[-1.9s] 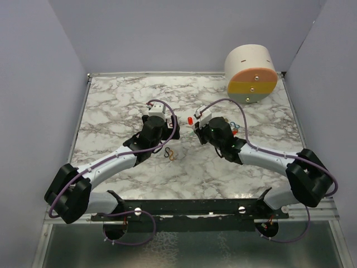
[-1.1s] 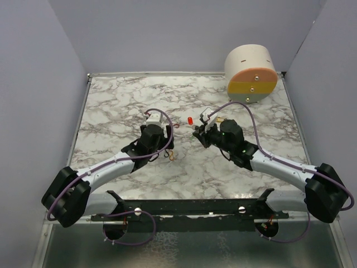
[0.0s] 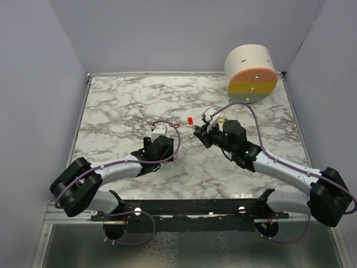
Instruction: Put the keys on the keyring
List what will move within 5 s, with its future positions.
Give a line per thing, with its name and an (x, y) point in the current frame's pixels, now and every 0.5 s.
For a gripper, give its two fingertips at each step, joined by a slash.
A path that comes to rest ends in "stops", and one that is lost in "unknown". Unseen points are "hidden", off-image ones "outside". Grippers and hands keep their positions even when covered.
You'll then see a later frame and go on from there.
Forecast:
key with green tag: (196, 135) (196, 135) (196, 135) (196, 135) (196, 135) (196, 135) (195, 136) (193, 139) (190, 142) (188, 145) (187, 146)
robot's left gripper: (155, 150)/(170, 151) (152, 154)/(168, 156) (153, 156)/(168, 157) (156, 153)/(171, 154) (159, 151)/(171, 153) (164, 150)/(169, 151) (166, 150)/(167, 150) (164, 151)/(165, 151) (174, 140)/(174, 140) (179, 140)/(179, 140) (181, 141)/(181, 141)
robot's right gripper: (194, 133)/(194, 132) (194, 133)/(194, 133) (194, 134)/(194, 133) (194, 134)/(194, 133) (194, 134)/(194, 133) (194, 134)/(194, 133) (194, 134)/(194, 133) (192, 136)/(193, 135) (189, 141)/(189, 140) (187, 143)/(188, 143) (186, 143)/(187, 142)

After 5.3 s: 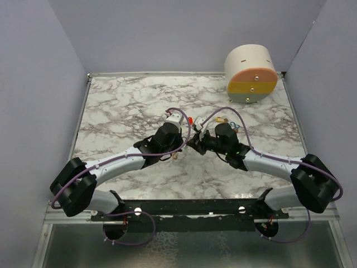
key with green tag: (187, 146) (187, 146) (187, 145) (188, 145) (188, 144) (189, 143) (191, 142) (196, 138) (199, 129) stops
black S-shaped clip: (184, 140) (184, 140) (185, 140) (186, 140) (186, 140) (188, 140) (190, 138) (196, 132) (199, 129) stops
robot's left gripper: (182, 141)/(182, 141) (183, 140)/(183, 140) (184, 141)/(184, 141) (184, 141)/(184, 141) (184, 142)/(184, 142) (181, 141)/(188, 143) (172, 138)/(186, 140) (167, 138)/(184, 140) (164, 140)/(183, 142) stops
robot's right gripper: (186, 143)/(187, 143) (186, 143)/(186, 143) (186, 142)/(187, 142) (187, 141)/(187, 141) (188, 139)/(189, 139) (189, 139)/(190, 138) (190, 137)/(191, 137) (194, 134)/(195, 134) (219, 125)/(220, 125) (219, 121)/(230, 120) (201, 124)/(211, 120)

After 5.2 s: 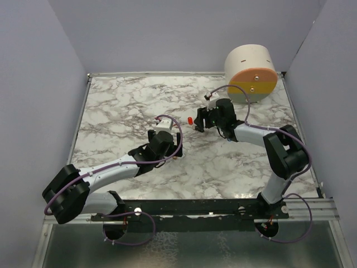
key with green tag: (199, 129) hidden hidden hidden (195, 133) (194, 135) (193, 137) stops
black S-shaped clip: (199, 129) hidden hidden hidden (196, 133) (194, 135) (194, 137) stops
robot's right gripper: (195, 121)/(204, 117) (191, 124)/(198, 119) (189, 126)/(195, 122) (190, 126)/(193, 123) (191, 125)/(191, 124) (194, 126)/(194, 126) (196, 122)/(196, 121) (196, 126)/(203, 123) (196, 131)/(203, 128) (193, 128)/(200, 124) (190, 129)/(194, 126)

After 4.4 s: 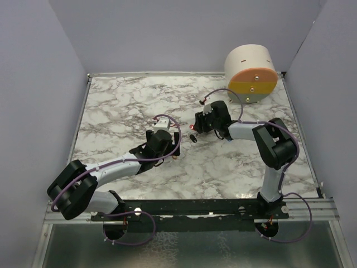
key with red tag: (194, 129) hidden (193, 132) (194, 135) hidden hidden (193, 136) (197, 135) (199, 130) (200, 127) (202, 125)
robot's left gripper: (161, 143)/(179, 145) (160, 143)/(178, 145) (159, 143)/(177, 144) (159, 143)/(177, 144) (159, 143)/(178, 144) (158, 143)/(177, 145) (158, 144)/(176, 145) (158, 143)/(176, 144) (160, 138)/(177, 138) (165, 140)/(176, 140) (166, 149)/(180, 149)
robot's right gripper: (193, 128)/(200, 124) (190, 129)/(195, 126) (192, 128)/(192, 127) (191, 132)/(198, 128) (190, 137)/(197, 132) (193, 134)/(195, 133) (193, 132)/(194, 132) (197, 134)/(198, 133) (200, 128)/(200, 127) (201, 123)/(202, 123) (203, 122)/(203, 121)

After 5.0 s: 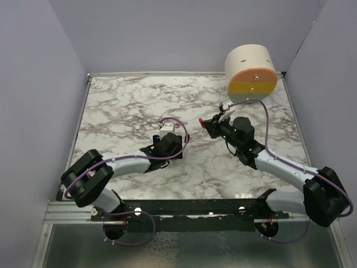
robot's left gripper: (166, 149)/(180, 149) (165, 153)/(179, 153) (168, 152)/(178, 152) (172, 152)/(174, 152) (172, 151)/(173, 152) (178, 136)/(180, 136) (183, 134)/(184, 134) (184, 134)/(186, 134) (184, 137)/(185, 137) (175, 147)/(177, 147) (169, 149)/(176, 149)

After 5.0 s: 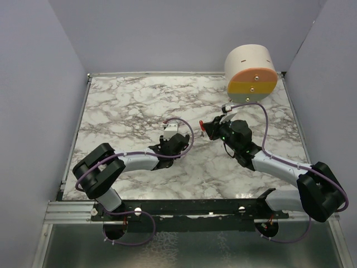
robot's left gripper: (169, 149)/(176, 149) (170, 149)/(177, 149) (173, 148)/(174, 148) (174, 148)/(174, 148) (181, 136)/(181, 136) (185, 135)/(185, 135) (190, 133)/(191, 133) (194, 133)/(194, 133) stops

